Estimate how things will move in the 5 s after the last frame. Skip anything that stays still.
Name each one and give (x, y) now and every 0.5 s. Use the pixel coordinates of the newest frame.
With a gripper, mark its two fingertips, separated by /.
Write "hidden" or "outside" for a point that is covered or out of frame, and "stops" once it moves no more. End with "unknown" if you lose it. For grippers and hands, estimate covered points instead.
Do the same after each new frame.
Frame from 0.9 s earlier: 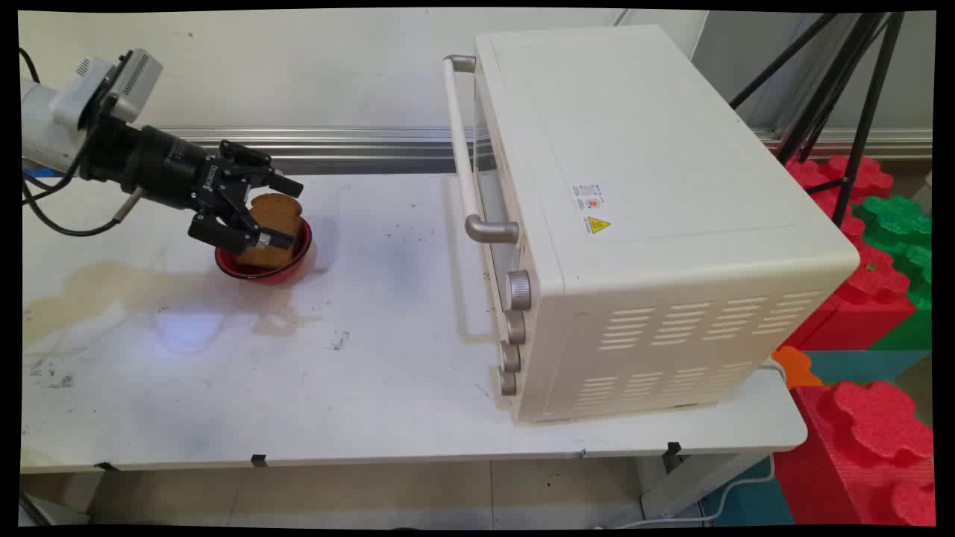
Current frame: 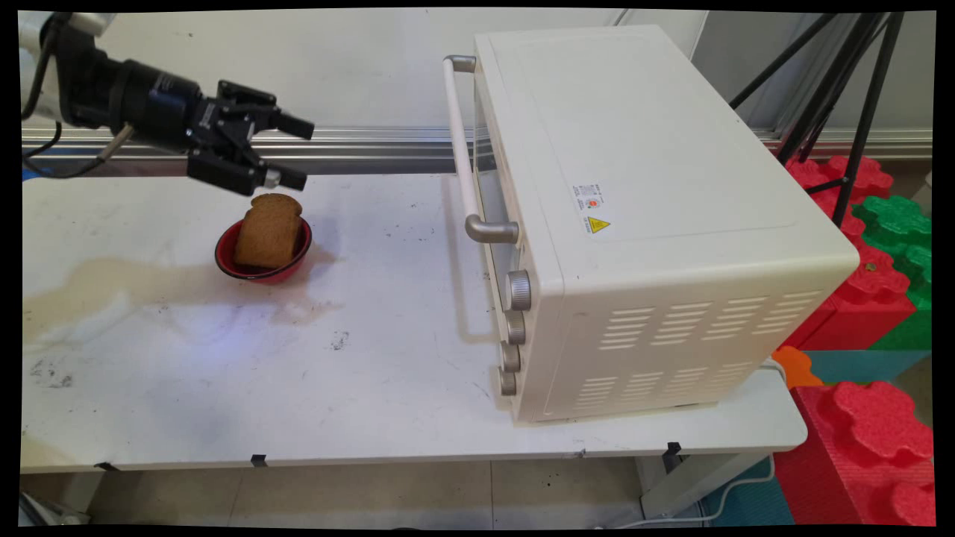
black two-finger gripper: (312, 131)/(304, 182) (344, 94)/(339, 144) (387, 74)/(386, 122) (427, 75)/(430, 118) (448, 90)/(447, 121) (470, 105)/(465, 123) (485, 117)/(476, 128) (487, 126)/(476, 137) (490, 135)/(476, 147) (480, 143)/(467, 154) (461, 151)/(451, 159)

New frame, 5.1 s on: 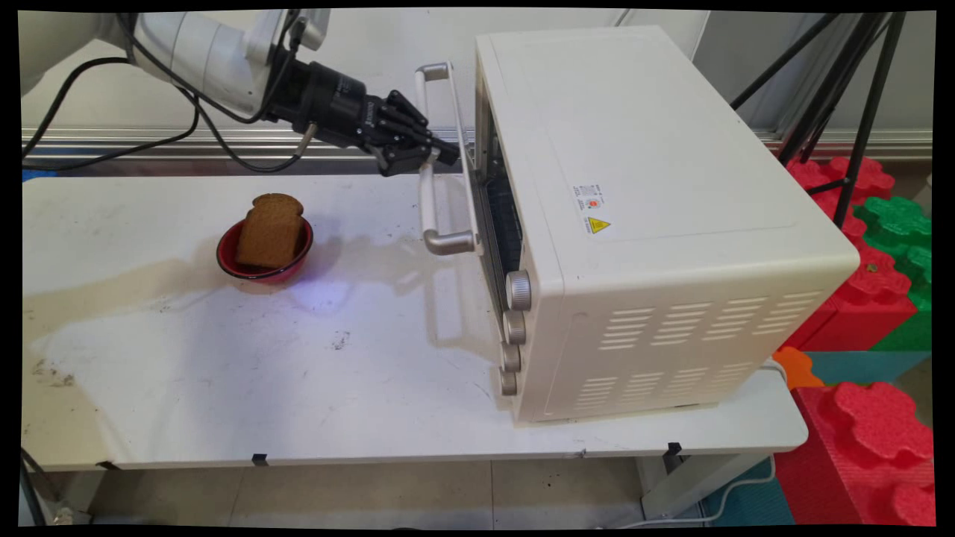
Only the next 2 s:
glass oven door with handle: (472, 203) (453, 210) (428, 222) (416, 235) (409, 249)
black two-finger gripper: (458, 152)/(449, 160) (423, 169)/(416, 176) (379, 197)/(372, 204) (356, 219)/(348, 227) (342, 245)/(336, 252)

